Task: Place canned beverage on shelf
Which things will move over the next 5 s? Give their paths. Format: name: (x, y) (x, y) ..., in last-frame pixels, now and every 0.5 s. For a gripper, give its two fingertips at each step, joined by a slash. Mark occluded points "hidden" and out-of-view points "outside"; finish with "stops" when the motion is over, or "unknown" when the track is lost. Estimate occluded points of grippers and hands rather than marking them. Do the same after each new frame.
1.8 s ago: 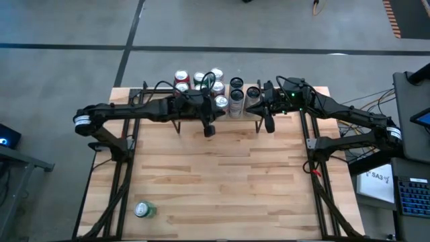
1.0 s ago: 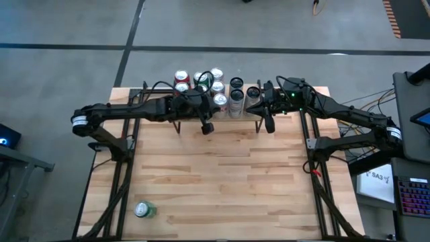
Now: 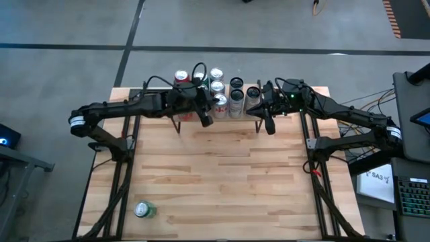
robot's left gripper: (219, 99)/(219, 99) (216, 99)/(216, 99) (217, 101)/(217, 101) (224, 109)/(224, 109) (225, 111)/(225, 111) (220, 108)/(220, 108) (212, 89)/(212, 89) (200, 66)/(200, 66) (201, 65)/(201, 65) (199, 70)/(199, 70) (200, 74)/(200, 74)

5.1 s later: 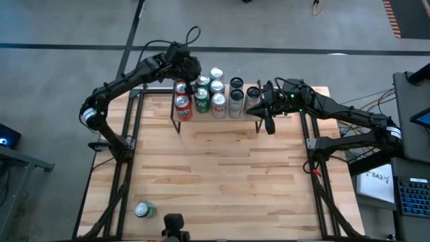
robot's left gripper: (200, 75)/(200, 75) (201, 72)/(201, 72) (199, 72)/(199, 72) (202, 83)/(202, 83) (201, 87)/(201, 87) (200, 88)/(200, 88) (201, 100)/(201, 100) (196, 98)/(196, 98) (198, 101)/(198, 101) (203, 109)/(203, 109) (204, 108)/(204, 108)

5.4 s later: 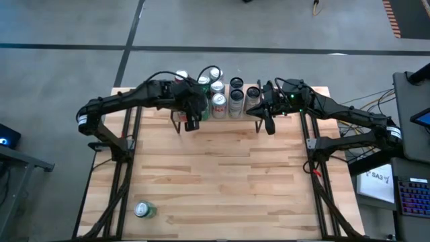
robot's left gripper: (203, 110)/(203, 110) (205, 109)/(205, 109) (205, 108)/(205, 108) (201, 108)/(201, 108) (204, 107)/(204, 107) (197, 97)/(197, 97) (197, 101)/(197, 101) (197, 104)/(197, 104) (201, 110)/(201, 110) (206, 110)/(206, 110) (204, 105)/(204, 105)

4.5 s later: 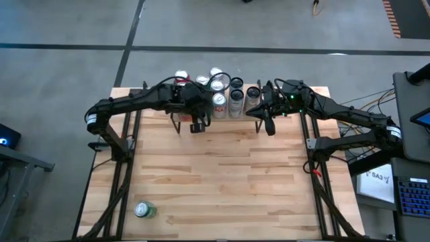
robot's left gripper: (206, 110)/(206, 110) (204, 105)/(204, 105) (197, 97)/(197, 97) (197, 100)/(197, 100) (199, 100)/(199, 100) (203, 97)/(203, 97) (200, 79)/(200, 79) stops
robot's right gripper: (245, 114)/(245, 113) (245, 114)/(245, 114) (242, 117)/(242, 117) (242, 118)/(242, 118) (245, 118)/(245, 118) (246, 113)/(246, 113) (244, 105)/(244, 105) (246, 97)/(246, 97) stops

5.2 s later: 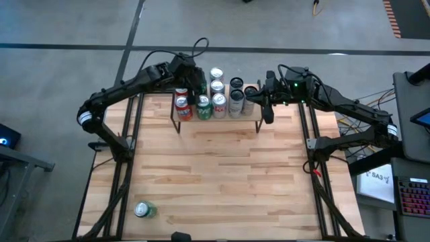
robot's right gripper: (246, 98)/(246, 98) (246, 98)/(246, 98) (246, 98)/(246, 98) (246, 98)/(246, 98) (246, 99)/(246, 99) (246, 99)/(246, 99) (246, 99)/(246, 99) (248, 89)/(248, 89) (255, 77)/(255, 77) (251, 84)/(251, 84) (251, 92)/(251, 92)

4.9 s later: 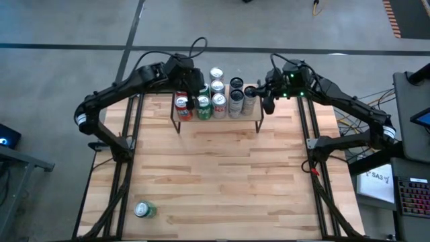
robot's right gripper: (251, 92)/(251, 92) (253, 94)/(253, 94) (254, 95)/(254, 95) (254, 89)/(254, 89) (250, 80)/(250, 80) (252, 84)/(252, 84) (253, 81)/(253, 81) (250, 94)/(250, 94) (253, 97)/(253, 97) (253, 94)/(253, 94) (253, 81)/(253, 81)

